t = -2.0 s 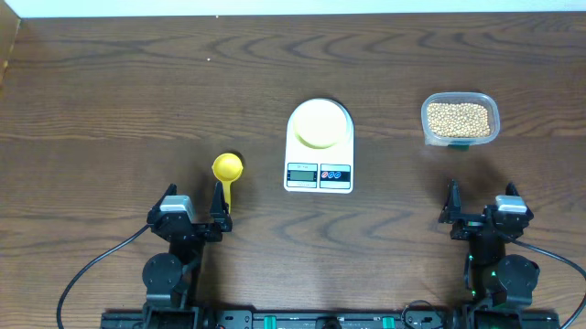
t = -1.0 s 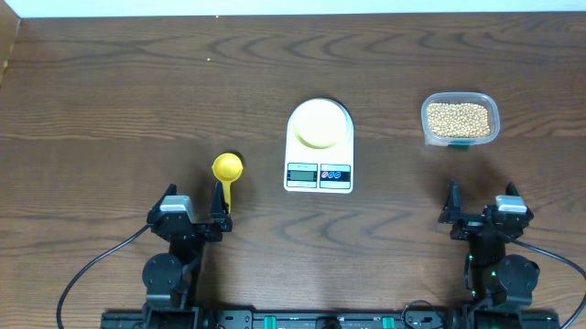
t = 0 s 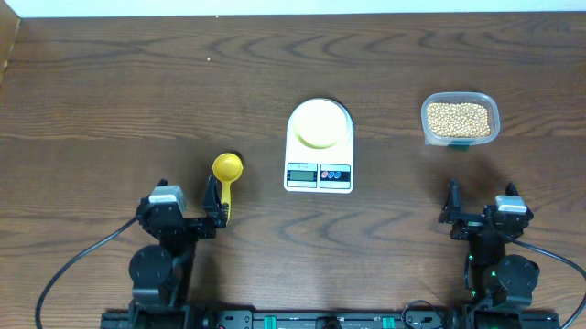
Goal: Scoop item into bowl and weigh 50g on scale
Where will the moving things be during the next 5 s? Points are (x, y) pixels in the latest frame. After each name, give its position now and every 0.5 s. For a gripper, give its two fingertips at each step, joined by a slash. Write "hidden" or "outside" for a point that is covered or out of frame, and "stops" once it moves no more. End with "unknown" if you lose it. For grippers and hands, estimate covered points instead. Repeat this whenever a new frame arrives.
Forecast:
robot's left gripper: (167, 180)/(212, 178) (172, 158)/(216, 155) (156, 146)/(200, 135) (155, 138)/(195, 124) (169, 147)/(207, 137) (189, 154)/(226, 152) (192, 158)/(228, 157) (194, 159)/(229, 159) (196, 164)/(231, 164) stops

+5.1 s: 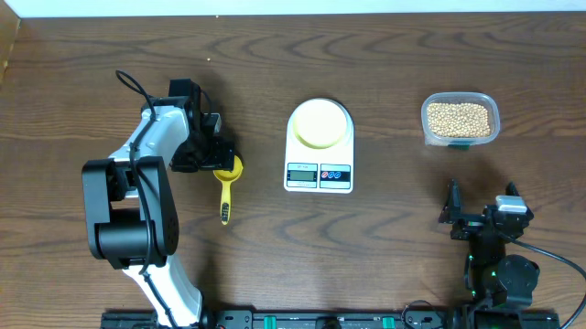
yellow measuring scoop: (227, 179) (228, 177) (228, 175) (231, 171) (242, 159) (244, 152) (231, 125) (229, 111) (227, 96) (219, 79) (215, 71)
robot's left gripper: (197, 167)/(232, 167) (200, 167)/(228, 167) (214, 164)/(216, 164) (215, 161)/(217, 161) (225, 156)/(227, 156) (228, 157)/(229, 156) (209, 119)/(211, 119) (209, 114)/(210, 113) (206, 95)/(207, 94) (199, 73)/(200, 72) (191, 71)/(192, 70)
robot's right gripper: (454, 181)/(507, 185) (454, 181)/(507, 185) (454, 181)/(507, 185) (454, 181)/(507, 185) (454, 181)/(507, 185) (454, 181)/(507, 185) (454, 181)/(507, 185) (454, 181)/(507, 185) (471, 174)/(524, 184) (491, 151)/(546, 167) (474, 61)/(529, 67)

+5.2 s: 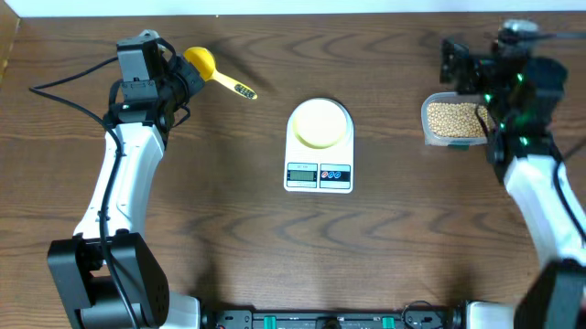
yellow measuring scoop: (214, 71) (212, 72) (209, 65) (221, 61) (237, 58) (251, 58) (265, 58) (267, 57) (267, 57) (278, 45) (321, 19)
robot's left gripper: (190, 71)/(191, 70) (188, 72)/(189, 71) (189, 74)/(189, 72) (210, 73)/(211, 72) (220, 73)/(220, 71) (236, 73)/(237, 71) (249, 72)/(250, 71) (253, 67)/(253, 65) (252, 69)/(254, 63) (248, 82)/(258, 49) (239, 80)/(266, 67)
robot's right gripper: (445, 42)/(491, 44) (339, 44)/(371, 37) (311, 59)/(335, 53) (284, 69)/(304, 54) (283, 66)/(302, 49) (284, 61)/(301, 46) (281, 61)/(293, 51) (285, 60)/(290, 55) (286, 58)/(286, 58) (294, 48)/(294, 48) (320, 25)/(320, 25)

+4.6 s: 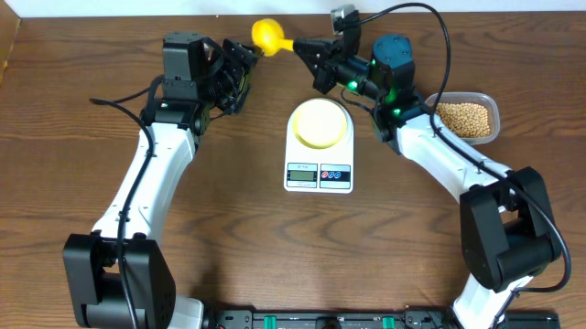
yellow measuring scoop: (281, 41) (331, 14) (356, 2) hidden hidden hidden hidden hidden hidden (472, 62) (479, 79)
robot's left gripper: (247, 81)/(259, 50) (233, 86)/(262, 76) (213, 92)/(247, 84) (213, 102)/(246, 93) (213, 104)/(247, 98) (206, 100)/(241, 95) (206, 98)/(241, 92) (205, 91)/(240, 85) (205, 90)/(240, 85) (205, 90)/(241, 85) (205, 95)/(241, 91)
robot's right gripper: (300, 42)/(300, 42) (328, 21)/(328, 21) (363, 7)/(363, 7) (379, 3)/(379, 3) (390, 0)/(390, 0) (393, 1)/(393, 1) outside outside outside (478, 54)/(478, 54) (485, 71)/(485, 71)

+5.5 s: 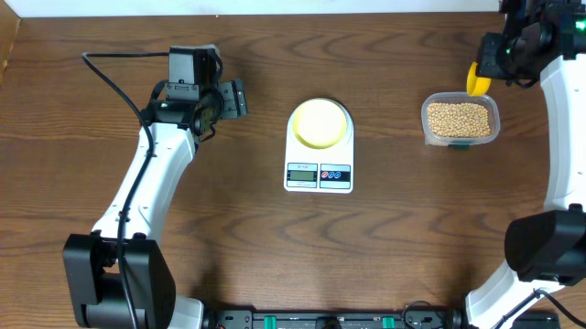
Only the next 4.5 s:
robot's left gripper: (205, 97)/(241, 93) (240, 105)/(276, 109) (279, 118)/(314, 131) (290, 131)/(323, 147) (293, 143)/(326, 160) (292, 147)/(325, 165) (296, 152)/(326, 170) (295, 156)/(325, 173) stops

